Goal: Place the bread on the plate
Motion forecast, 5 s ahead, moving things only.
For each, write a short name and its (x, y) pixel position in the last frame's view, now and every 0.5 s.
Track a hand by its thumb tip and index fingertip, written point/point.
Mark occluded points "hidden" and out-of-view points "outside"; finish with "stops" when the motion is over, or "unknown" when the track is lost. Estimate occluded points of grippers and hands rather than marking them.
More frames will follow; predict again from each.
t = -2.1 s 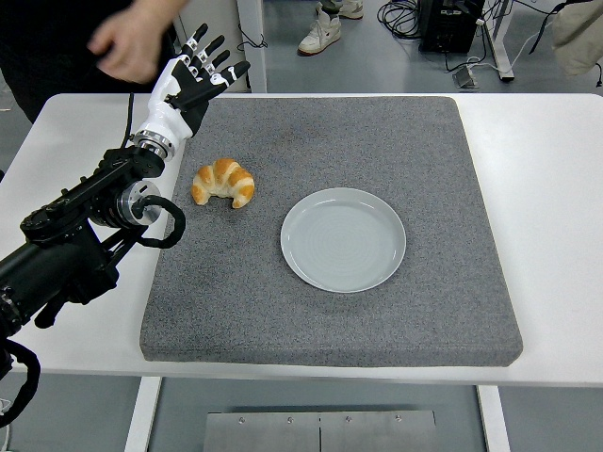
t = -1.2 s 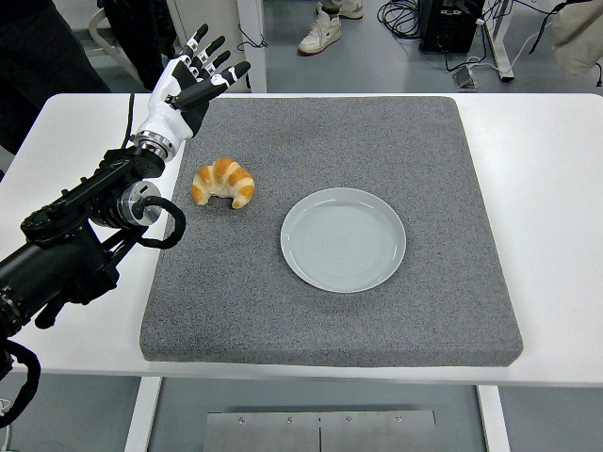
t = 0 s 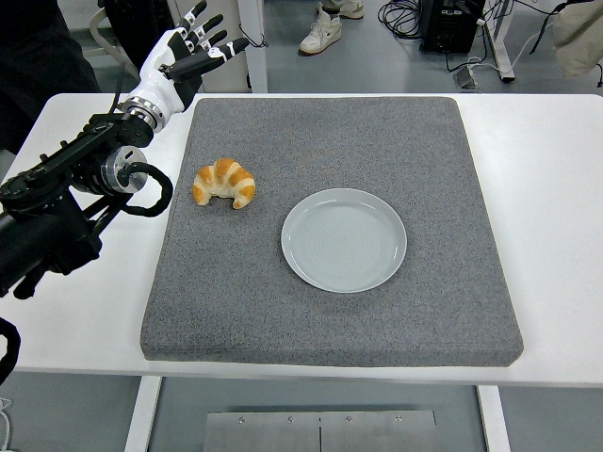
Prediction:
croissant: (223, 182) (223, 182) (223, 182) (223, 182) (223, 182) (224, 184) (225, 186) (227, 182) (231, 165) (223, 108) (221, 41)
white and black robot hand: (248, 41)/(204, 3) (251, 57)/(224, 0) (234, 131)/(233, 52) (218, 181)/(234, 104) (224, 194)/(238, 120) (231, 200)/(246, 127) (240, 201)/(255, 146) (242, 194)/(256, 167) (245, 177)/(260, 151) (238, 122)/(252, 93) (238, 55)/(252, 27)

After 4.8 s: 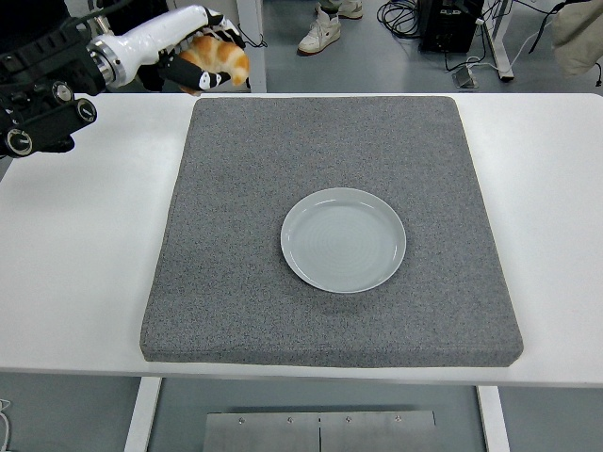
croissant: (214, 62) (230, 14) (384, 90) (378, 165) (365, 216) (344, 226) (334, 230) (335, 227) (338, 224) (342, 227) (344, 228)
white and black robot hand: (230, 76)/(244, 46) (248, 27)/(262, 1) (398, 108)/(423, 79) (389, 184)/(415, 159) (376, 233)/(402, 213) (354, 243)/(379, 222) (344, 247)/(368, 226) (345, 244)/(369, 222) (348, 241)/(379, 204) (350, 237)/(382, 193) (358, 204)/(383, 147)

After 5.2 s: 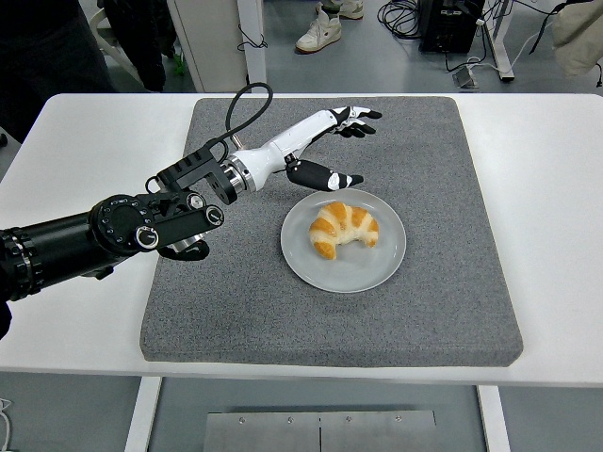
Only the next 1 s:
white and black robot hand: (364, 179)/(382, 115) (313, 93)/(303, 28) (230, 54)/(201, 7)

